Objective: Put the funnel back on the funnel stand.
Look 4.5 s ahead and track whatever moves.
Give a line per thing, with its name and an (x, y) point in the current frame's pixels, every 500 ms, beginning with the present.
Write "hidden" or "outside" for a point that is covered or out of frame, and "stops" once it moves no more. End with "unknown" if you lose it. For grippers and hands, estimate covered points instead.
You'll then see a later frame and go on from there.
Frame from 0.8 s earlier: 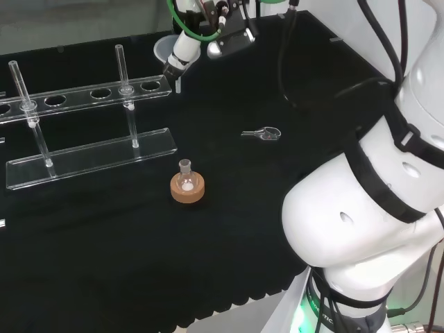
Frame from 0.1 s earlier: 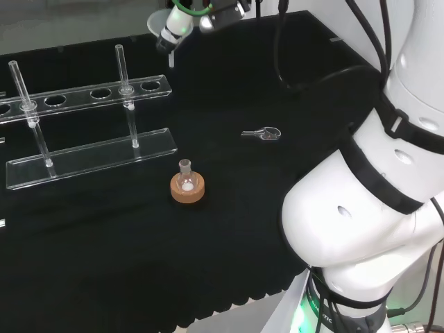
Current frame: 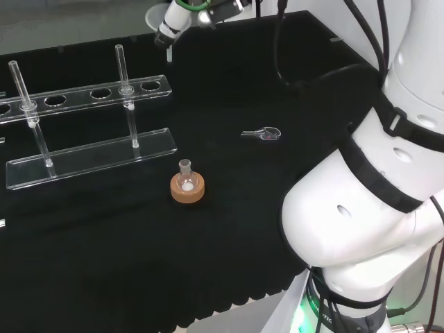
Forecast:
translucent plastic funnel: (167, 28) (165, 28) (164, 31) (158, 41) (153, 51) (152, 60) (152, 68) (151, 75) (151, 77) (150, 79)
robot's hand: (177, 30) (174, 30) (172, 32) (161, 43) (161, 52) (161, 64) (160, 71) (159, 74) (155, 66) (145, 48)

